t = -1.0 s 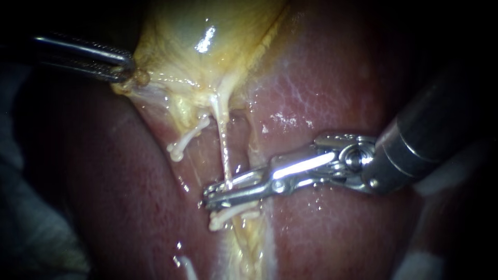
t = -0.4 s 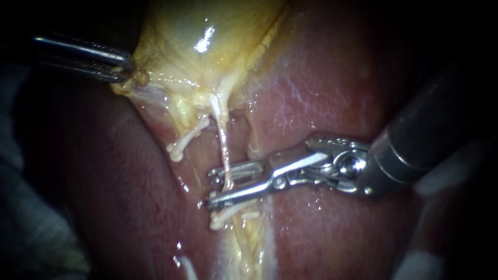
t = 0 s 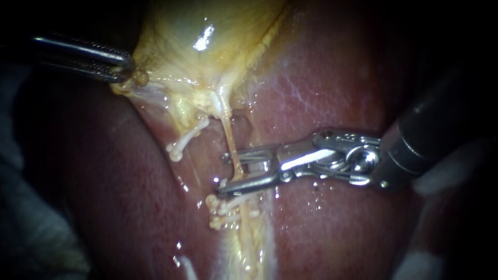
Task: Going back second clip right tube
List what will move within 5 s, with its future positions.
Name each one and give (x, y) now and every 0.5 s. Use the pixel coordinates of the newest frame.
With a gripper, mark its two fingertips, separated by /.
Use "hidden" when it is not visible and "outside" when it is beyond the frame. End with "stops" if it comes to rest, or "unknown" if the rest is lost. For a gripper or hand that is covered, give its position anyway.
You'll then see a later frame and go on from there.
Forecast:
white surgical clip: (237, 197) (239, 196) (252, 210) (252, 218) (242, 212) (240, 201) (237, 191) (237, 190) (237, 189) (239, 190) (247, 192)
yellow-green gallbladder: (205, 51) (205, 51) (204, 56) (203, 57) (202, 54) (202, 52) (203, 51) (203, 51) (203, 51) (207, 52) (220, 56)
thin pale tissue tube: (233, 151) (240, 150) (235, 163) (234, 169) (228, 162) (227, 156) (227, 152) (227, 151) (226, 151) (230, 152) (242, 156)
left gripper: (135, 64)/(128, 78) (133, 63)/(126, 77) (132, 63)/(125, 77) (131, 63)/(124, 77) (130, 63)/(123, 77) (130, 63)/(123, 77) (130, 63)/(123, 77) (130, 63)/(123, 77) (130, 63)/(123, 77) (135, 65)/(128, 79) (157, 72)/(150, 86)
right gripper: (223, 158)/(217, 192) (234, 154)/(229, 191) (225, 184)/(226, 230) (223, 193)/(226, 240) (223, 204)/(229, 254) (220, 195)/(227, 243) (220, 163)/(217, 205) (253, 148)/(252, 194) (284, 135)/(284, 185) (298, 132)/(300, 184) (301, 131)/(303, 184)

